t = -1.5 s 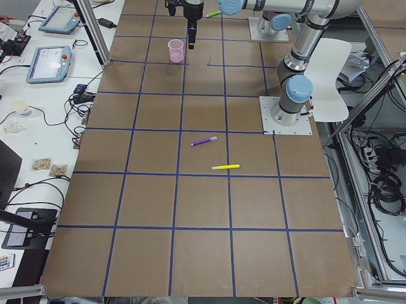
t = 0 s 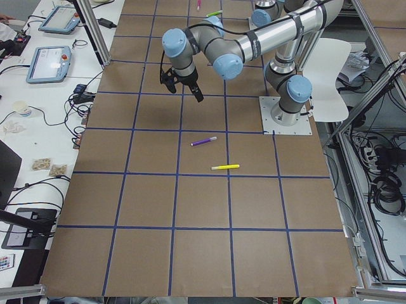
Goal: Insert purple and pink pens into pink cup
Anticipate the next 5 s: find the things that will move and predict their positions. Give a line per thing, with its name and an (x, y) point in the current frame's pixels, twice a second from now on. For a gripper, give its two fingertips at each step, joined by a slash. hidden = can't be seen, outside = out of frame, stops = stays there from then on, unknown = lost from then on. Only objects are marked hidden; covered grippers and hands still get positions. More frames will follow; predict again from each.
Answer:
purple pen: (204, 141) (204, 141) (204, 141) (204, 141) (204, 141) (204, 141) (203, 141) (203, 140) (202, 139) (200, 136) (197, 131)
robot's left gripper: (200, 101)/(192, 86) (200, 128)/(191, 114) (198, 145)/(190, 131) (196, 148)/(190, 135) (197, 149)/(190, 136) (197, 148)/(191, 136) (197, 146)/(193, 138) (196, 144)/(194, 140) (194, 143)/(193, 140) (192, 141)/(191, 138) (189, 133)/(187, 131)
robot's right gripper: outside outside outside outside outside outside (202, 0)/(197, 1) (201, 1)/(198, 1) outside outside outside

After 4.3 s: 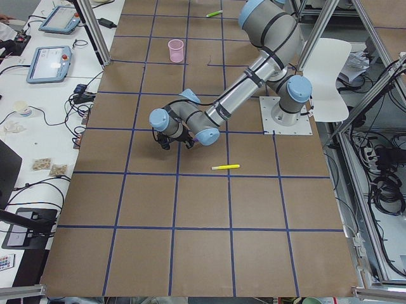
purple pen: (202, 139) (198, 133) (196, 128) (193, 122) (192, 119) (192, 119) (190, 108) (188, 97) (183, 73) (178, 51) (176, 46)
pink pen: hidden hidden hidden hidden (175, 19) (174, 33) (176, 40) (177, 46) stops
robot's left gripper: (193, 142)/(192, 140) (190, 137)/(189, 135) (187, 129)/(186, 126) (182, 123)/(181, 120) (182, 121)/(181, 118) (182, 121)/(181, 118) (182, 121)/(181, 118) (179, 106)/(178, 104) (173, 72)/(172, 69) (171, 43)/(171, 41) (170, 34)/(169, 31)
robot's right gripper: outside outside outside outside (180, 13)/(177, 12) (179, 25)/(176, 24) (179, 33)/(177, 32) (179, 21)/(167, 16) outside outside outside

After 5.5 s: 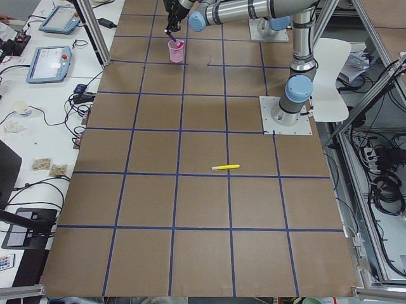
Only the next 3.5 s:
purple pen: (174, 41) (174, 41) (174, 42) (175, 45) (175, 48) stops
robot's left gripper: (168, 35)/(167, 33) (167, 36)/(167, 34) (167, 37)/(167, 34) (168, 38)/(168, 36) (169, 41)/(169, 38) (169, 43)/(167, 32) (167, 55)/(167, 45) (182, 56)/(181, 43)

